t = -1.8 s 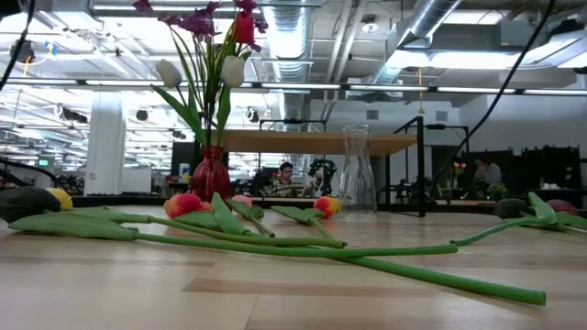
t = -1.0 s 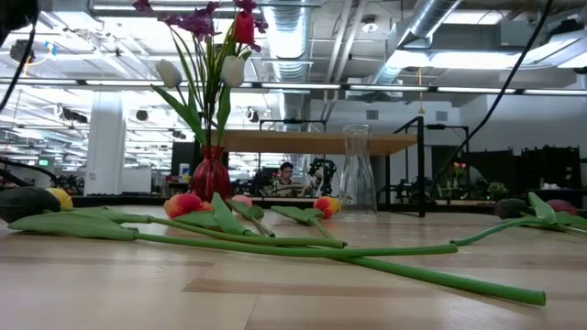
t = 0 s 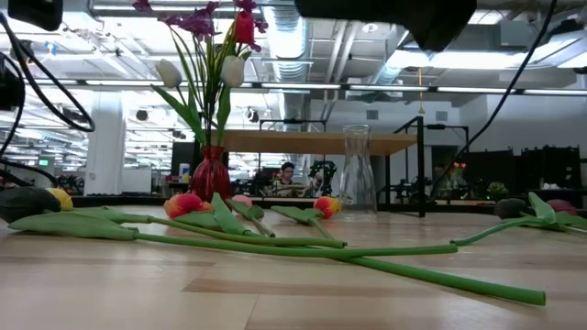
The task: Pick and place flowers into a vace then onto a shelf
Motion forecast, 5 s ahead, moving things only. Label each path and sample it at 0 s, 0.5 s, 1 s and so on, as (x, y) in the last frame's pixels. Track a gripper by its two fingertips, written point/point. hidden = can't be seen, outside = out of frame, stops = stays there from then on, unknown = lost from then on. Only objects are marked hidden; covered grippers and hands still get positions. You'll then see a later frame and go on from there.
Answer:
black tulip with long stem: (188, 238) (188, 238) (188, 238) (188, 238) (188, 238) (188, 238) (188, 238) (188, 238) (187, 242) (186, 247) (164, 248)
robot's right gripper: outside/(297, 6) (226, 25)/(259, 88) (175, 135)/(219, 157) (179, 151)/(222, 169) (230, 231)/(258, 222) (254, 264)/(274, 248) (255, 268)/(269, 243) (253, 254)/(267, 230) (236, 230)/(250, 217) outside/(230, 302) (224, 304)/(225, 302)

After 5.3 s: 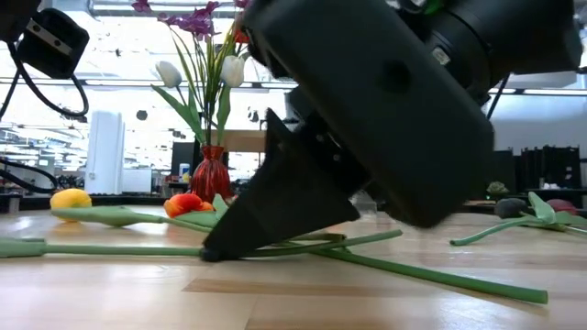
black tulip with long stem: (133, 249) (128, 177) hidden hidden hidden hidden hidden hidden hidden hidden hidden
robot's right gripper: (224, 270)/(224, 270) (221, 176)/(221, 176) (155, 61)/(155, 61) outside outside outside outside outside outside outside outside

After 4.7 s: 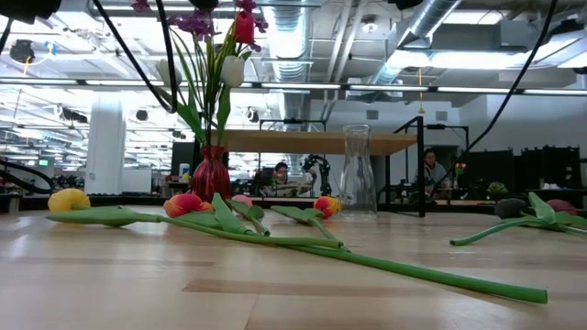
black tulip with long stem: hidden hidden hidden (382, 33) (400, 32) (391, 36) (360, 32) (351, 36) (346, 33) (349, 19) (352, 6)

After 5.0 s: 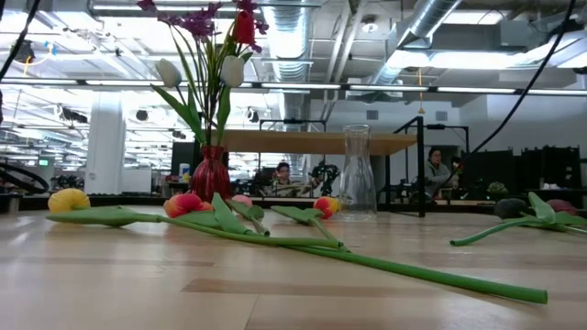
black tulip with long stem: (352, 6) (355, 7) (358, 8) (360, 10) (363, 15) hidden hidden (347, 25) (351, 31) (349, 49) (346, 80)
robot's right gripper: outside outside outside outside outside outside outside outside (353, 17)/(353, 17) (343, 41)/(343, 41) (341, 57)/(344, 60)

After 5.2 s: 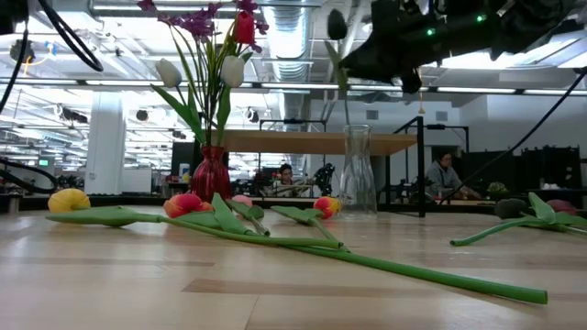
dark red tulip: (527, 220) (527, 220) (527, 220) (527, 220) (534, 225) (539, 227) (537, 221) (540, 163) (515, 142) (486, 112) (514, 60)
black tulip with green leaves: (550, 219) (550, 219) (550, 219) (550, 219) (550, 220) (552, 220) (562, 219) (568, 218) stops
robot's right gripper: (340, 64)/(347, 72) (346, 69)/(353, 81) (394, 55)/(391, 72) (482, 158)/(473, 162) (557, 229)/(539, 224) (558, 246)/(542, 238) (540, 234)/(540, 234) (520, 165)/(520, 165) (519, 146)/(519, 146) (490, 114)/(490, 114) (474, 40)/(474, 40)

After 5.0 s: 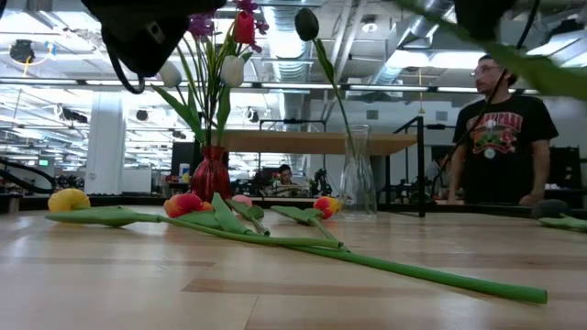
dark red tulip: (514, 60) (471, 135) (429, 211) (404, 257) (404, 257) (404, 173) (404, 89) (404, 5) hidden hidden hidden
robot's left gripper: outside (235, 18)/outside (191, 67)/(168, 36) (142, 188)/(108, 180) (149, 259)/(118, 266) (171, 239)/(171, 239) (195, 138)/(195, 138) (187, 19)/(187, 19) outside outside outside
robot's right gripper: (474, 40)/(474, 40) (434, 27)/(434, 27) (492, 7)/(492, 7) outside outside outside outside outside outside outside outside

